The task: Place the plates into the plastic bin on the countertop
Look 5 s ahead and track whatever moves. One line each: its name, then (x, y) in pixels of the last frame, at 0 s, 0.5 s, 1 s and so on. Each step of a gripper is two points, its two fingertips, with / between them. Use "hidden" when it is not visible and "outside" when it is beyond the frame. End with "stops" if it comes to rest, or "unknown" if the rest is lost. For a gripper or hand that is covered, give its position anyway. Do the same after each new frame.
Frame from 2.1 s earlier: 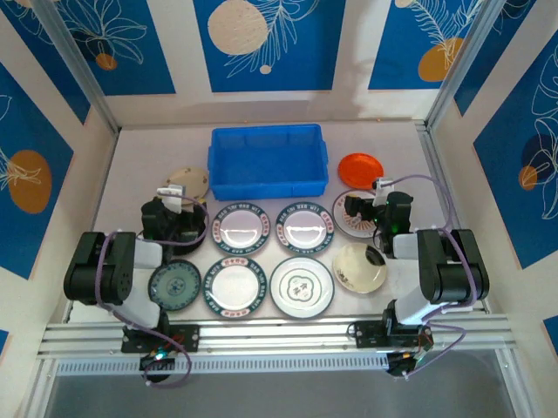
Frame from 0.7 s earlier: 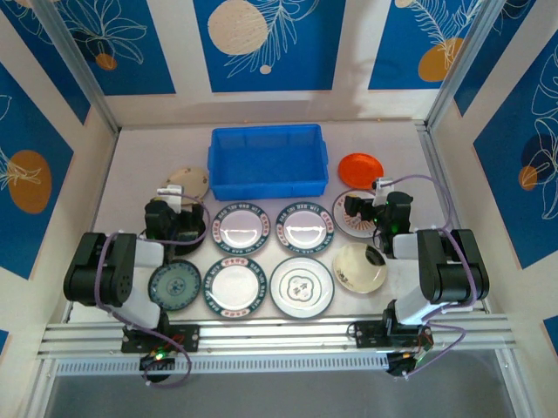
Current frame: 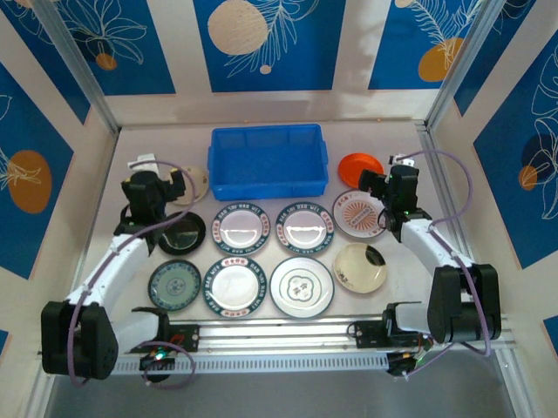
orange plate: (360, 171) (360, 171) (360, 171) (360, 171) (360, 171) (361, 171) (365, 170) (369, 169) (366, 147) (314, 136) (282, 142)
robot's left gripper: (139, 180)/(172, 173) (151, 165)/(184, 159) (191, 140)/(218, 134) (224, 142)/(247, 137) (238, 143)/(259, 137) (246, 144)/(266, 137) (250, 146)/(269, 138) (251, 146)/(269, 139) (256, 141)/(273, 135) (259, 146)/(273, 142) (261, 146)/(271, 142)
robot's right gripper: (369, 174)/(400, 181) (372, 157)/(399, 166) (392, 170)/(401, 180) (386, 173)/(392, 180) (381, 176)/(386, 183) (378, 178)/(382, 184) (374, 178)/(374, 178) (386, 181)/(386, 182) (388, 164)/(388, 164) (339, 145)/(339, 145) (307, 148)/(307, 148)

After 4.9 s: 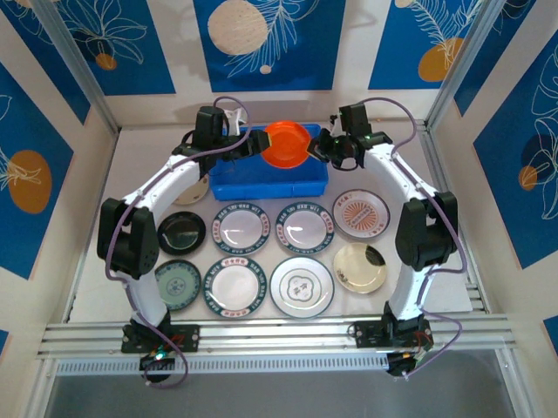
orange plate: (285, 145) (269, 135) (249, 147) (247, 165) stops
robot's left gripper: (261, 146)/(271, 142) (255, 149)/(267, 146) (234, 143)/(247, 139) (228, 155)/(241, 150) (226, 161)/(241, 155) (214, 157)/(234, 151) (193, 163)/(217, 157) (229, 185)/(252, 184) (250, 179)/(271, 179) (258, 178)/(277, 176) (260, 179)/(280, 176)
robot's right gripper: (310, 150)/(310, 151) (291, 138)/(292, 138) (269, 152)/(269, 152) (268, 166)/(268, 166) (263, 166)/(269, 169) (258, 163)/(268, 168) (277, 133)/(288, 138) (349, 168)/(359, 174) (385, 219)/(393, 227) (381, 230)/(388, 238) (377, 230)/(383, 237)

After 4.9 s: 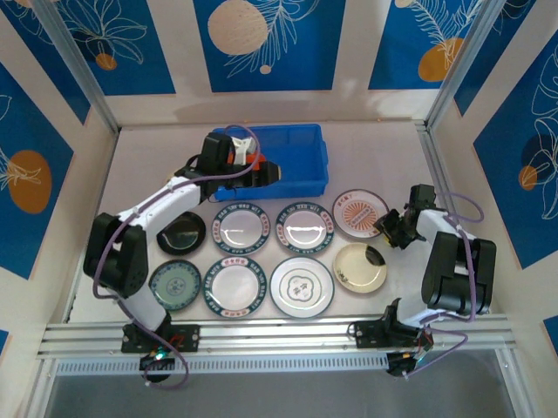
white plate with orange sunburst: (361, 214) (360, 211) (359, 209) (356, 193) (353, 173) (328, 161) (307, 156) (296, 148) (286, 143) (287, 151) (289, 156)
robot's left gripper: (260, 178)/(279, 175) (261, 177)/(280, 174) (261, 176)/(279, 173) (261, 176)/(279, 172) (267, 171)/(284, 168) (278, 167)/(290, 161) (283, 165)/(286, 164) (277, 155)/(277, 155) (267, 143)/(268, 142) (270, 156)/(271, 155) (276, 165)/(277, 164)
robot's right gripper: (378, 230)/(385, 238) (377, 228)/(382, 234) (379, 225)/(381, 227) (397, 215)/(397, 216) (399, 188)/(399, 188) (346, 176)/(347, 176) (331, 166)/(332, 167) (331, 158)/(339, 167) (352, 156)/(359, 167) (354, 159)/(361, 169) (356, 160)/(363, 170)

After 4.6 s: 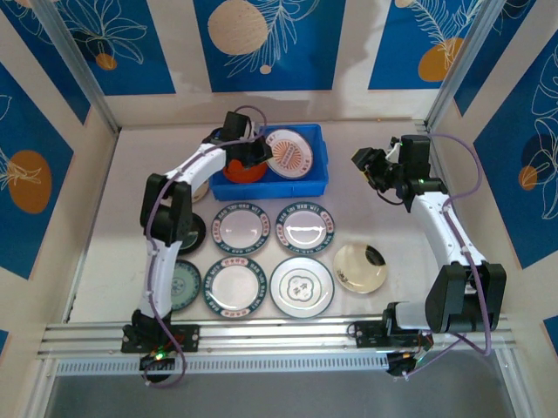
robot's left gripper: (272, 158)/(272, 157) (276, 163)/(277, 163) (273, 162)/(282, 158) (267, 164)/(277, 161) (266, 166)/(277, 163) (254, 161)/(281, 159) (286, 196)/(311, 204) (316, 239)/(332, 246) (331, 249)/(344, 254) (329, 256)/(342, 261) (332, 261)/(344, 266)
robot's right gripper: (354, 159)/(362, 169) (356, 161)/(363, 172) (355, 162)/(363, 172) (353, 164)/(361, 174) (344, 167)/(352, 177) (342, 177)/(352, 184) (366, 193)/(375, 202) (369, 208)/(377, 217) (373, 211)/(380, 221) (374, 212)/(380, 222) (375, 215)/(381, 225)

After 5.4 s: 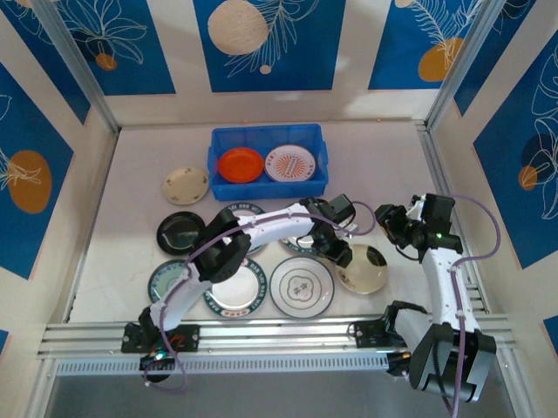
cream plate with dark patch: (362, 269) (365, 272) (362, 263) (349, 234) (336, 204) (327, 190) (302, 157) (276, 141) (253, 154) (242, 163) (242, 164)
robot's left gripper: (335, 263)/(344, 267) (339, 265)/(342, 266) (343, 253)/(343, 253) (321, 202)/(322, 202) (308, 199)/(308, 199) (299, 190)/(302, 190) (254, 186)/(279, 185) (248, 194)/(273, 192) (225, 187)/(250, 182) (215, 185)/(235, 175) (215, 186)/(235, 177)
robot's right gripper: (375, 214)/(381, 224) (375, 215)/(381, 224) (384, 201)/(390, 210) (389, 181)/(397, 193) (356, 184)/(365, 192) (349, 185)/(349, 185) (322, 153)/(323, 154) (293, 133)/(294, 133) (268, 148)/(269, 149) (258, 158)/(259, 159) (253, 156)/(260, 159)

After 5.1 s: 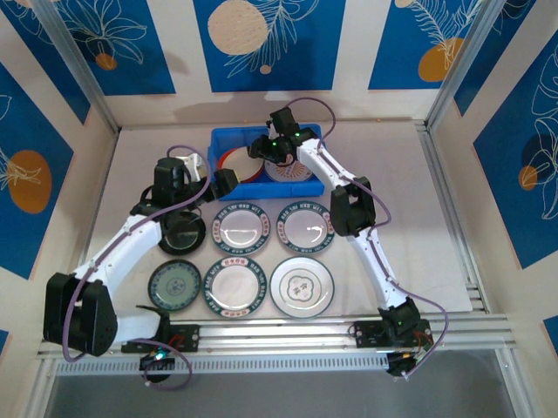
robot's left gripper: (215, 187)/(235, 178) (216, 189)/(236, 179) (216, 190)/(237, 181) (213, 192)/(235, 183) (211, 193)/(234, 184) (212, 194)/(234, 184) (211, 195)/(234, 185) (208, 195)/(231, 185) (153, 188)/(174, 172) (143, 201)/(153, 189) (152, 199)/(159, 191)
robot's right gripper: (253, 154)/(262, 157) (256, 158)/(265, 160) (252, 151)/(265, 154) (256, 154)/(269, 156) (260, 162)/(267, 164) (258, 163)/(266, 165) (256, 163)/(264, 164) (253, 162)/(263, 164) (266, 137)/(278, 139) (277, 148)/(288, 150) (277, 147)/(288, 149)

